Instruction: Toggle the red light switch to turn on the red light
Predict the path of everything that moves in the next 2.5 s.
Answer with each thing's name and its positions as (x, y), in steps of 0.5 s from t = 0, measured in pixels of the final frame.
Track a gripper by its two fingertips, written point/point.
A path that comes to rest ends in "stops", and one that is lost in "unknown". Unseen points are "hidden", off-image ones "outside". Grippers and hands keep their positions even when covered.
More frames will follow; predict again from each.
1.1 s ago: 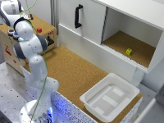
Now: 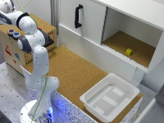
gripper: (12, 23)/(6, 25) (9, 24)/(9, 24) (9, 25)/(9, 25) (9, 26)/(9, 26) (9, 22)/(9, 22) (13, 20)/(8, 21)

